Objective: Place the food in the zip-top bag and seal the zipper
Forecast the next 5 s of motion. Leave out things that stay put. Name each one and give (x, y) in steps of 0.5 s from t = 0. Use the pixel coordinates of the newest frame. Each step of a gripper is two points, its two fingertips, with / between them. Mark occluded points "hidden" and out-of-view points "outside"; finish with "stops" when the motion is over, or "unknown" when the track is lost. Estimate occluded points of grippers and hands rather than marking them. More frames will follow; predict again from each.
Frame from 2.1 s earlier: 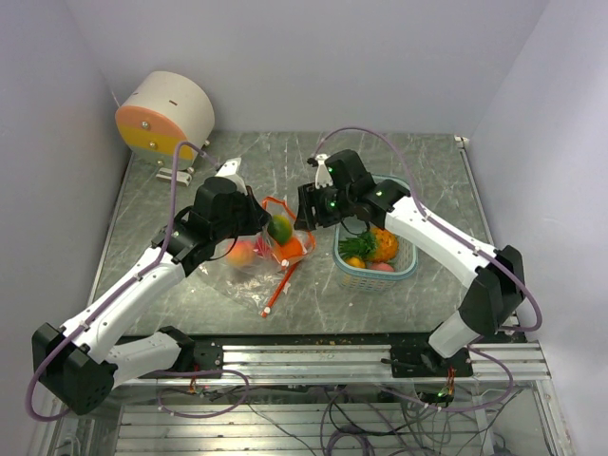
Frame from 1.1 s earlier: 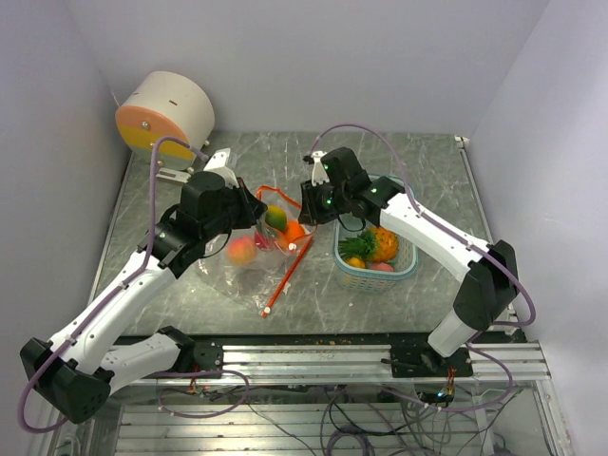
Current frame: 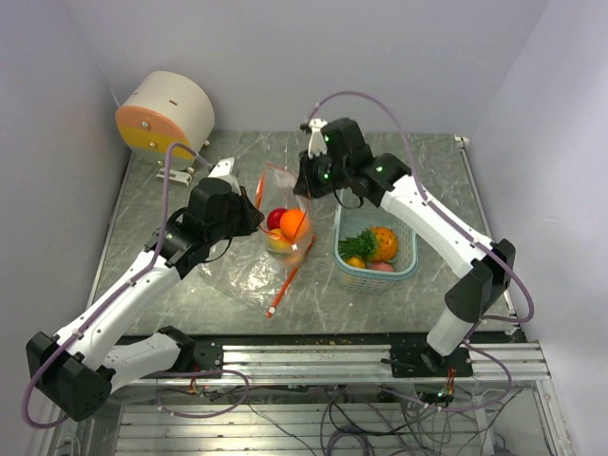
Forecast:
clear zip-top bag with orange zipper: (285, 215) (285, 209) (275, 197) (273, 190) (274, 194) (278, 217) (272, 248) (272, 254) (272, 252) (280, 244) (290, 234)
toy peach: (294, 245) (304, 233) (292, 227) (293, 225) (285, 235) (262, 251) (243, 269) (241, 273) (241, 270) (249, 265) (259, 260)
toy orange: (295, 224) (285, 208) (271, 194) (270, 188) (269, 190) (281, 210) (286, 246) (288, 252) (290, 253) (300, 247) (312, 240)
green and yellow toy mango: (279, 241) (283, 231) (271, 218) (271, 212) (271, 214) (268, 225) (263, 249) (263, 252) (264, 249) (272, 244) (282, 238)
red toy apple: (278, 220) hidden hidden (291, 196) (286, 206) (282, 233) (269, 264) (268, 270) (269, 268) (279, 264) (292, 259)
robot's left gripper: (262, 215)/(262, 215) (248, 204)/(278, 203) (245, 207)/(270, 212) (254, 213)/(275, 215) (266, 199)/(267, 199) (260, 205)/(262, 206) (272, 232)/(272, 233) (268, 229)/(269, 230) (266, 223)/(267, 224) (262, 218)/(264, 220) (241, 210)/(250, 218)
robot's right gripper: (294, 192)/(296, 192) (289, 208)/(290, 208) (284, 159)/(285, 160) (280, 158)/(280, 159) (281, 171)/(282, 172) (301, 153)/(322, 160) (281, 185)/(292, 170) (279, 221)/(277, 205) (273, 241)/(272, 224) (278, 220)/(278, 220) (281, 203)/(281, 202)

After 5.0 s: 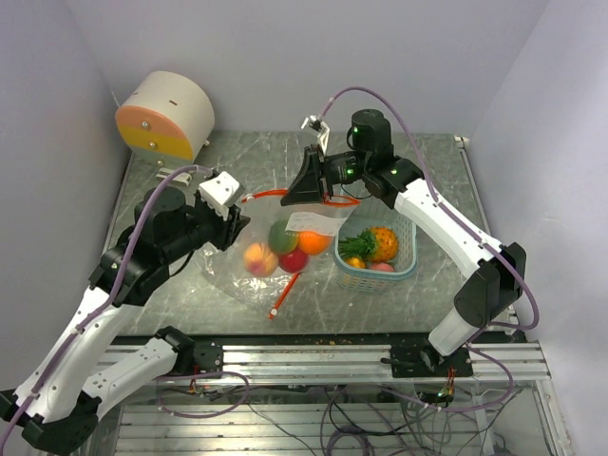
clear zip-top bag with orange zipper: (291, 233) (287, 228) (277, 230) (277, 241) (270, 240) (274, 240) (272, 240) (264, 243) (257, 239) (222, 234) (187, 228)
toy peach: (260, 259) (254, 250) (248, 256) (260, 278) (247, 271) (252, 276) (246, 272) (227, 267) (218, 259) (198, 257) (179, 254)
toy orange: (313, 239) (310, 237) (295, 230) (295, 240) (288, 240) (292, 243) (291, 244) (277, 253) (272, 249) hidden hidden
green and yellow toy mango: (283, 237) (279, 231) (268, 233) (270, 248) (262, 244) (267, 248) (265, 246) (252, 247) (245, 241) hidden hidden
red toy apple: (293, 258) (287, 253) (277, 252) (284, 269) (273, 265) (278, 269) (274, 268) (255, 271) (248, 264) hidden hidden
robot's left gripper: (241, 210)/(250, 218) (256, 202)/(256, 202) (259, 209)/(259, 209) (263, 214)/(263, 214) (262, 217)/(262, 217) (262, 216)/(262, 216) (260, 216)/(260, 216) (253, 215)/(253, 215) (239, 211)/(239, 211) (231, 207)/(231, 207) (209, 193)/(209, 193)
robot's right gripper: (281, 202)/(281, 202) (280, 201)/(280, 200) (282, 183)/(285, 174) (263, 193)/(261, 182) (264, 201)/(258, 189) (254, 207)/(249, 196) (252, 205)/(251, 202) (268, 208)/(267, 206) (299, 213)/(299, 211) (308, 219)/(308, 217) (300, 196)/(312, 182)

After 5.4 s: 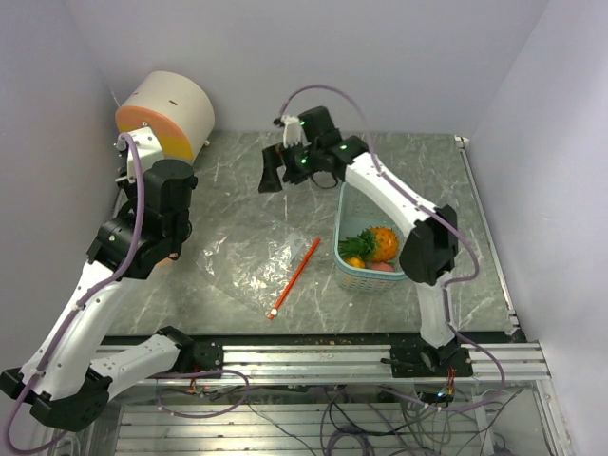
clear zip-top bag with orange zipper: (157, 223) (173, 230) (181, 231) (182, 231) (178, 230) (174, 229) stops
clear zip-top bag with orange zipper: (258, 263) (258, 263) (261, 263) (260, 262) (257, 235) (254, 203) (248, 177) (247, 175) (249, 175) (250, 179) (248, 184)
toy peach: (162, 252) (176, 259) (187, 250) stops
robot's left gripper: (136, 186)/(146, 182) (137, 190)/(179, 178) (145, 188)/(186, 179) (153, 187)/(187, 182) (195, 194)/(231, 197) (246, 188)/(276, 198) (266, 197)/(293, 207) (251, 191)/(278, 198) (259, 189)/(287, 196) (264, 192)/(278, 196) (267, 192)/(267, 192)
robot's right gripper: (261, 190)/(284, 180) (264, 225)/(290, 213) (282, 249)/(307, 232) (293, 246)/(294, 245) (287, 183)/(288, 183) (272, 173)/(273, 174) (267, 153)/(268, 154) (268, 156)/(268, 156) (267, 154)/(268, 154) (268, 155)/(269, 156) (281, 149)/(289, 151)

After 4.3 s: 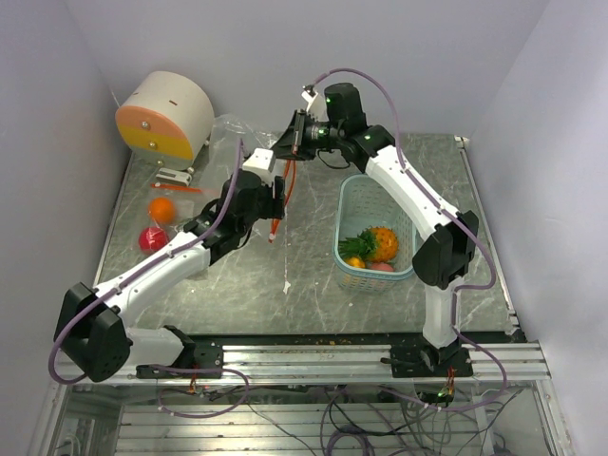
clear zip-top bag with orange zipper: (251, 176) (248, 184) (246, 185) (249, 186) (255, 186) (263, 186) (274, 185) (280, 182) (273, 182) (267, 182) (263, 190)
robot's left gripper: (262, 192)/(285, 197) (269, 192)/(269, 192) (262, 191)/(262, 191) (263, 193)/(263, 193) (262, 190)/(262, 190) (231, 184)/(231, 184) (232, 187)/(238, 186) (241, 188)/(268, 187) (255, 189)/(274, 187) (252, 194)/(252, 194) (222, 185)/(222, 185)
robot's right gripper: (268, 154)/(268, 155) (273, 154)/(275, 155) (289, 149)/(304, 150) (269, 178)/(281, 177) (268, 182)/(279, 181) (299, 196)/(302, 195) (296, 189)/(298, 188) (286, 182)/(287, 182) (283, 185)/(284, 185) (290, 188)/(291, 188) (287, 198)/(295, 196)

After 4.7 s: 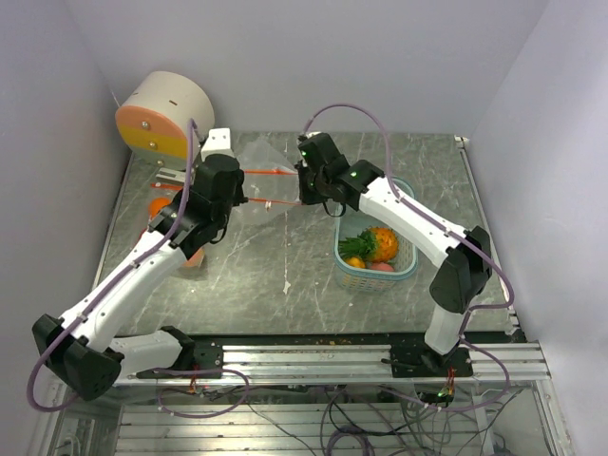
clear zip-top bag with orange zipper: (265, 181) (261, 195) (258, 209) (260, 210) (262, 207) stops
toy pineapple: (371, 245) (371, 245) (371, 245) (371, 245) (371, 245) (375, 233) (369, 232) (372, 236) (376, 240) (379, 237) (366, 153)
robot's left gripper: (231, 180)/(231, 180) (222, 196)/(222, 196) (229, 209)/(229, 209) (236, 206)/(236, 206) (240, 204)/(240, 204) stops
robot's right gripper: (303, 197)/(304, 196) (271, 195)/(300, 187) (325, 185)/(358, 186) (354, 233)/(391, 234) (347, 244)/(382, 250) (363, 247)/(365, 247) (374, 211)/(375, 211) (361, 223)/(393, 222) (356, 252)/(391, 254) (375, 260)/(383, 260) (371, 182)/(374, 182)

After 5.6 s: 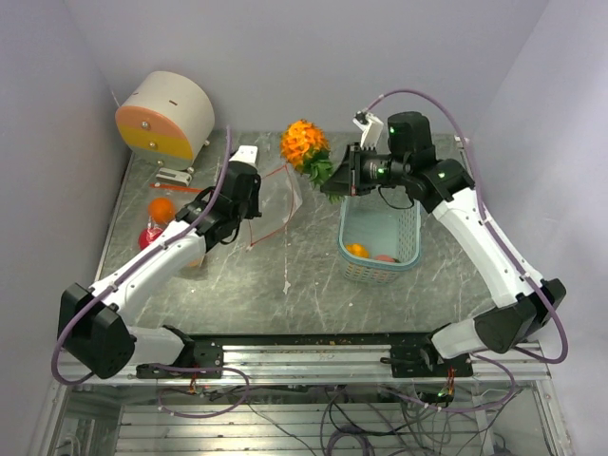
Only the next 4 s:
clear zip-top bag with orange zipper: (271, 201) (276, 197) (265, 180) (265, 179) (262, 172) (260, 165) (264, 155) (275, 177) (285, 200)
toy pineapple: (310, 154) (292, 177) (294, 187) (290, 184) (282, 177) (273, 170) (278, 159) (278, 189) (275, 217)
robot's left gripper: (253, 200)/(253, 200) (259, 194)/(259, 194) (257, 178)/(257, 178) (265, 176)/(265, 176) (269, 170)/(269, 170) (271, 181)/(271, 181) (274, 188)/(274, 188) (280, 186)/(280, 186) (275, 180)/(275, 180)
robot's right gripper: (323, 188)/(325, 188) (308, 210)/(309, 210) (311, 218)/(313, 218) (307, 214)/(309, 213) (300, 207)/(302, 206) (283, 191)/(285, 191) (285, 190)/(287, 191) (275, 171)/(291, 175) (295, 173)/(327, 174)

